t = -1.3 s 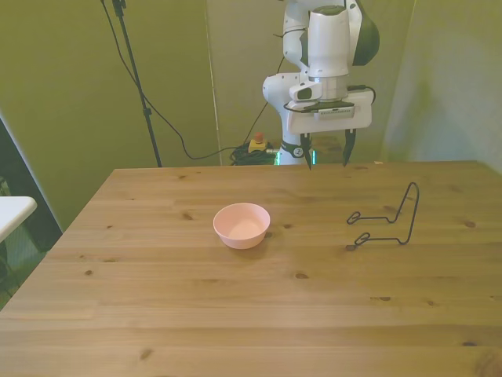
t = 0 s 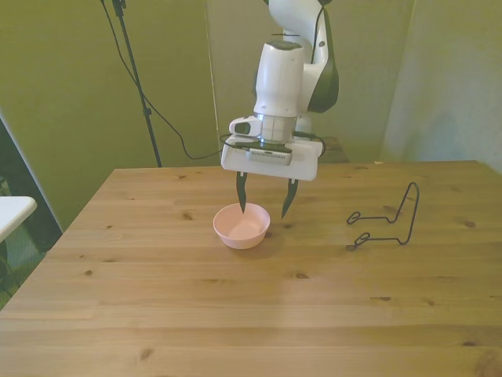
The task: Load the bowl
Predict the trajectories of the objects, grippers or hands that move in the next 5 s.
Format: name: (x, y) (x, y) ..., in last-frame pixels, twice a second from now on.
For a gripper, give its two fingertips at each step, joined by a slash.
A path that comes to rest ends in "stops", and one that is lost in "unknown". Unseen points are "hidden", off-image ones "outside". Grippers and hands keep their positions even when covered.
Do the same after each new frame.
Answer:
pink bowl: (242, 225) (242, 225) (242, 225) (240, 225) (269, 219) (321, 199) (359, 189) (378, 194) (391, 199) (387, 200) (387, 204)
gripper: (247, 205)/(281, 211) (247, 221)/(281, 226) (251, 223)/(276, 227) (257, 227)/(269, 229) (279, 224)/(279, 225) (354, 190)/(354, 190) (383, 174)/(383, 174) (399, 177)/(399, 177) (406, 179)/(406, 179) (401, 180)/(401, 180) (401, 182)/(401, 182)

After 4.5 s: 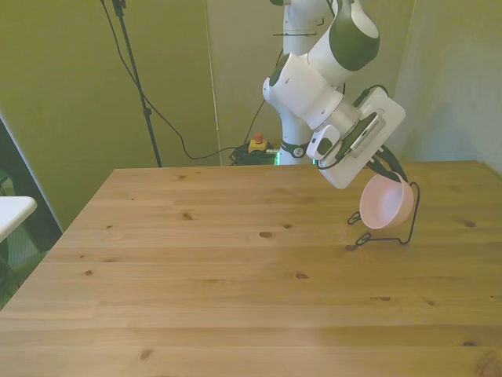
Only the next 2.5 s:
pink bowl: (387, 200) (387, 204) (387, 208) stops
gripper: (401, 180)/(401, 180) (401, 182)/(401, 182) (400, 187)/(400, 187) (401, 191)/(402, 190) (395, 191)/(406, 179) (354, 171)/(384, 149)

